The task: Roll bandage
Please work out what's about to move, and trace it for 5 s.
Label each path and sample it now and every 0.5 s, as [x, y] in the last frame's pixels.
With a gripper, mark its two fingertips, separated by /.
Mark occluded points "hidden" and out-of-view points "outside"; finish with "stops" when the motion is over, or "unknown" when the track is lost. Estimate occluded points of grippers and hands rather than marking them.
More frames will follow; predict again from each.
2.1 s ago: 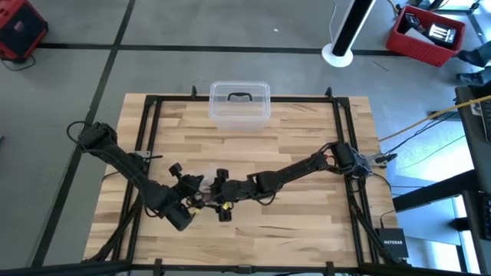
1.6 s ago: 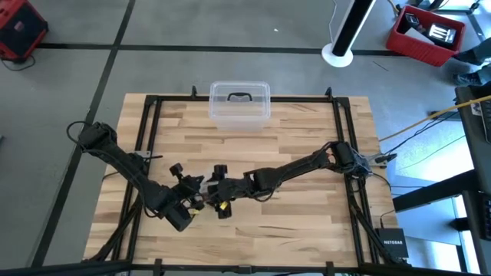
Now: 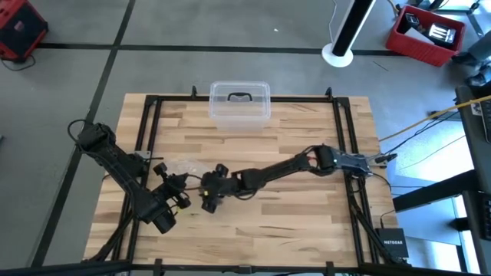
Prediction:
clear plastic bag with bandage: [189, 172] [190, 174] [192, 175] [198, 189] [201, 197] [204, 195] [206, 185] [204, 187] [210, 199] [229, 196] [247, 191]
robot's left gripper: [188, 174]/[188, 174] [188, 175]/[188, 175] [189, 177]/[189, 177] [199, 192]/[199, 192] [198, 200]/[198, 200] [197, 199]/[198, 199] [198, 197]/[198, 197] [199, 204]/[199, 204] [202, 200]/[202, 200] stops
robot's right gripper: [199, 193]/[205, 181] [201, 193]/[206, 183] [210, 194]/[210, 193] [203, 206]/[203, 205] [191, 209]/[191, 208] [191, 210]/[191, 210] [195, 213]/[194, 212] [201, 201]/[200, 200] [194, 215]/[193, 212] [206, 218]/[203, 203] [237, 220]/[234, 203]

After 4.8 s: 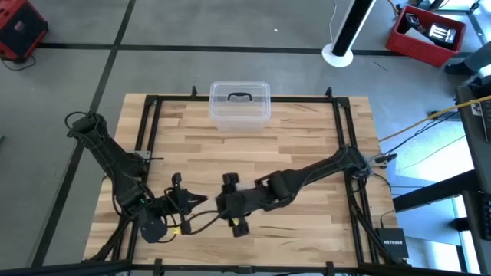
clear plastic bag with bandage: [242, 193] [256, 186] [253, 186] [253, 186] [253, 186] [254, 183] [255, 180] [257, 183] [257, 183] [258, 185] [260, 185]
robot's left gripper: [205, 200]/[205, 200] [208, 197]/[208, 198] [216, 184]/[218, 189] [221, 189]/[224, 198] [217, 193]/[219, 202] [237, 170]/[240, 180] [256, 167]/[258, 177] [257, 173]/[257, 175] [258, 178]/[258, 178] [258, 178]/[258, 179] [262, 173]/[263, 179]
robot's right gripper: [219, 218]/[216, 201] [241, 212]/[238, 195] [274, 202]/[271, 185] [290, 187]/[292, 172] [273, 175]/[272, 161] [265, 168]/[264, 167] [264, 172]/[264, 172] stops

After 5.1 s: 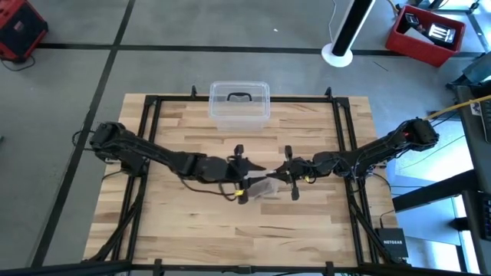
robot's left gripper: [265, 169]/[266, 176] [272, 168]/[273, 176] [270, 170]/[271, 175] [269, 174]/[270, 175] [264, 177]/[264, 178] stops

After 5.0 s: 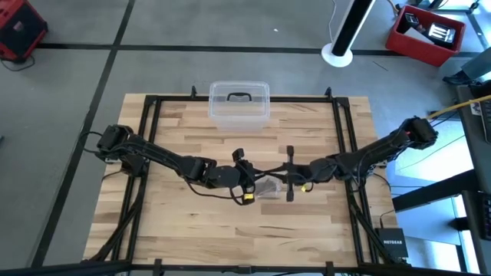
clear plastic bag with bandage: [265, 185] [262, 182] [264, 179] [264, 179] [265, 182] [266, 177] [268, 162] [265, 155] stops
robot's left gripper: [263, 176]/[264, 177] [260, 180]/[260, 182] [249, 187]/[249, 188] [234, 189]/[235, 191] [235, 187]/[236, 189] [228, 166]/[230, 175] [209, 109]/[214, 116] [200, 98]/[206, 101] [206, 100]/[212, 103] stops
robot's right gripper: [264, 171]/[264, 171] [267, 164]/[267, 164] [268, 158]/[268, 158] [268, 159]/[268, 159] [268, 171]/[269, 165] [268, 163]/[272, 149] [273, 112]/[280, 104] [268, 106]/[273, 103] stops

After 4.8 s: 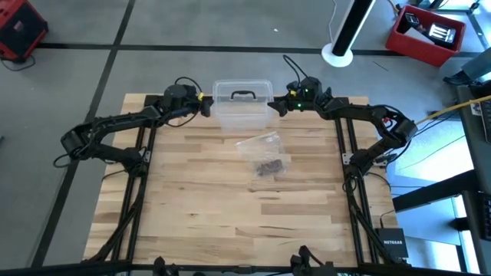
clear plastic bag with bandage: [265, 155] [265, 155] [265, 156] [261, 169] [259, 174] [259, 175] [259, 174] [262, 177] [267, 184] [262, 121] [257, 82]
clear lid with black handle: [242, 97] [242, 95] [249, 118] [235, 144] [224, 152] stops
robot's left gripper: [209, 100]/[214, 102] [209, 99]/[214, 101] [212, 100]/[216, 104] [213, 104]/[218, 108] [217, 129]/[219, 136] [220, 157]/[222, 165] [219, 167]/[221, 174] [218, 169]/[220, 177] [218, 168]/[220, 176] [214, 155]/[216, 164] [210, 150]/[212, 159]
robot's right gripper: [267, 104]/[272, 101] [267, 102]/[272, 98] [263, 108]/[265, 103] [259, 113]/[259, 111] [271, 150]/[270, 143] [264, 194]/[259, 181] [249, 195]/[246, 185] [250, 183]/[249, 182] [261, 181]/[261, 181] [261, 117]/[262, 117] [258, 70]/[258, 70]

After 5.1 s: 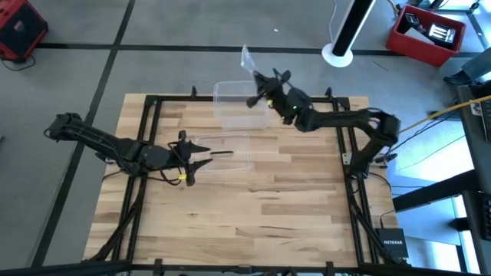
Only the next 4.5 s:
clear plastic bag with bandage: [255, 74] [254, 87] [251, 97] [248, 101] [245, 104] [245, 106] [245, 107] [245, 107] [242, 99] [239, 86]
robot's left gripper: [210, 150]/[212, 160] [209, 152]/[211, 161] [209, 151]/[211, 160] [209, 152]/[211, 160] [207, 152]/[208, 161] [200, 139]/[203, 147] [200, 134]/[203, 142] [202, 137]/[205, 145] [203, 137]/[206, 146] [201, 134]/[204, 142]
robot's right gripper: [254, 71]/[254, 71] [247, 88]/[247, 88] [262, 91]/[262, 91] [258, 97]/[264, 94] [253, 102]/[260, 95] [253, 84]/[257, 78] [243, 86]/[247, 80] [241, 94]/[244, 89] [240, 85]/[241, 85] [254, 66]/[254, 66]

